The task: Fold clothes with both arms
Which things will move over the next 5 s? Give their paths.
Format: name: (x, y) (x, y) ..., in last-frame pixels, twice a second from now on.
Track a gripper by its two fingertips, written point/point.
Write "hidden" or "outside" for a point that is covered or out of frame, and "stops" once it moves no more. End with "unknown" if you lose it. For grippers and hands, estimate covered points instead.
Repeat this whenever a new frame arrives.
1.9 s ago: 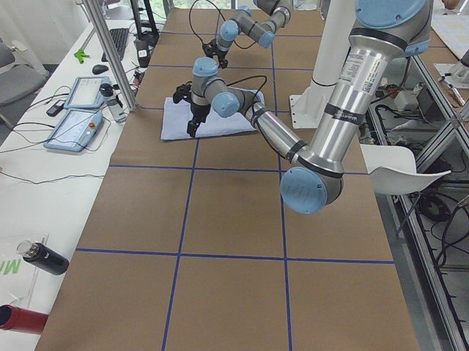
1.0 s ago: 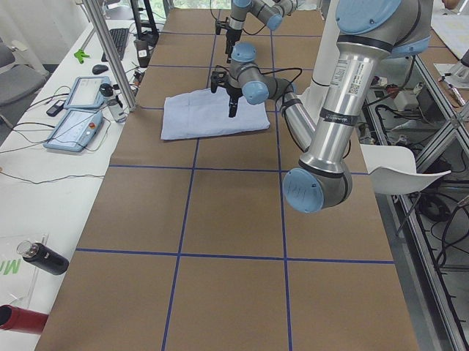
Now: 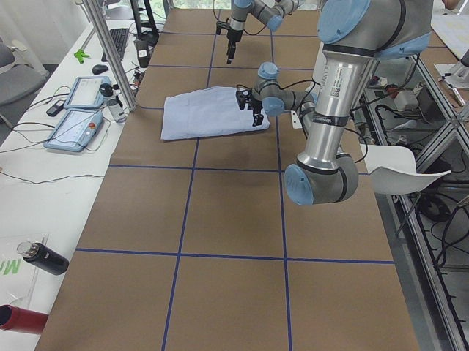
robot's left gripper: (254, 124)/(250, 109) (257, 130)/(253, 116) (266, 132)/(263, 120) (266, 132)/(263, 123) (265, 130)/(263, 123) (265, 126)/(265, 126) stops
robot's right gripper: (229, 65)/(229, 57) (229, 65)/(229, 57) (229, 65)/(229, 57) (229, 66)/(229, 57) (230, 66)/(230, 58) (232, 71)/(236, 64) (241, 80)/(250, 75) (252, 91)/(261, 86) (251, 98)/(260, 93) (253, 99)/(262, 95) (254, 100)/(262, 97)

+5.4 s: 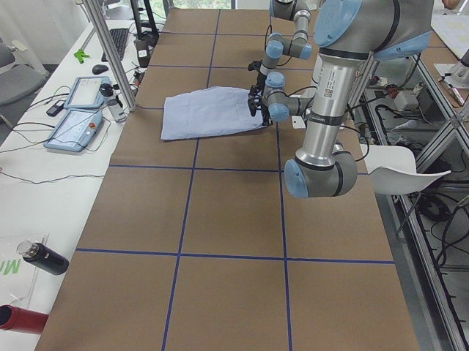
light blue shirt: (213, 113) (213, 113) (213, 113) (213, 113) (213, 113) (216, 112) (223, 109) (230, 106) (233, 104) (229, 104) (226, 106)
robot's left gripper: (265, 125)/(265, 125) (265, 125)/(265, 125) (265, 125)/(265, 125) (265, 125)/(264, 125) (265, 125)/(265, 125) (265, 124)/(265, 123) (271, 107)/(271, 107) (281, 91)/(280, 91) (267, 93)/(267, 93) (238, 96)/(238, 95) (220, 105)/(220, 104)
robot's right gripper: (253, 101)/(262, 97) (253, 101)/(262, 97) (253, 102)/(261, 99) (253, 103)/(261, 100) (253, 102)/(259, 101) (254, 100)/(255, 100) (259, 87)/(260, 86) (274, 72)/(275, 72) (264, 74)/(265, 74) (240, 74)/(241, 74) (222, 83)/(223, 82)

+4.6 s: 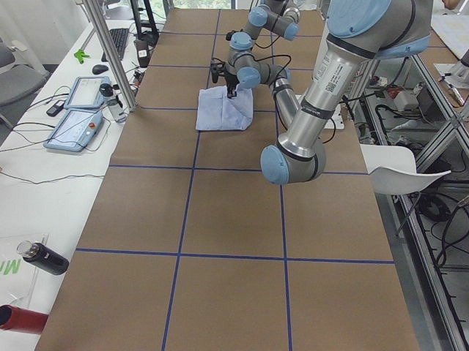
light blue shirt: (228, 105) (225, 106) (222, 106) stops
robot's left gripper: (232, 97)/(232, 97) (217, 107)/(217, 107) (207, 115)/(207, 115) (202, 118)/(202, 106) (205, 120)/(207, 105) (204, 126)/(209, 112) (193, 138)/(204, 125) (183, 182)/(198, 166) (197, 222)/(208, 199) (213, 237)/(222, 212) (215, 239)/(223, 214)
robot's right gripper: (235, 75)/(236, 75) (219, 85)/(219, 85) (210, 89)/(211, 89) (203, 85)/(212, 81) (205, 87)/(215, 81) (213, 80)/(219, 71) (214, 44)/(215, 35) (223, 12)/(221, 4) (241, 1)/outside (241, 1)/outside (237, 4)/outside

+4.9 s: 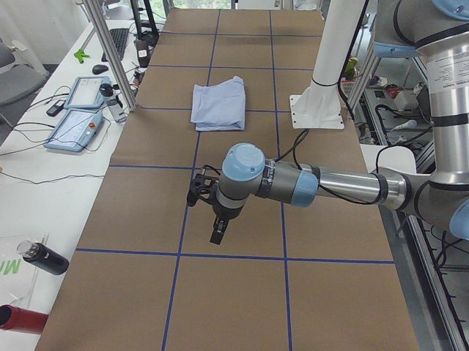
robot's left gripper: (215, 239)/(223, 213) (216, 242)/(224, 216) (217, 246)/(225, 220) (222, 258)/(228, 231) (229, 263)/(233, 235) (229, 261)/(233, 233) (228, 251)/(232, 223) (228, 248)/(232, 221) stops

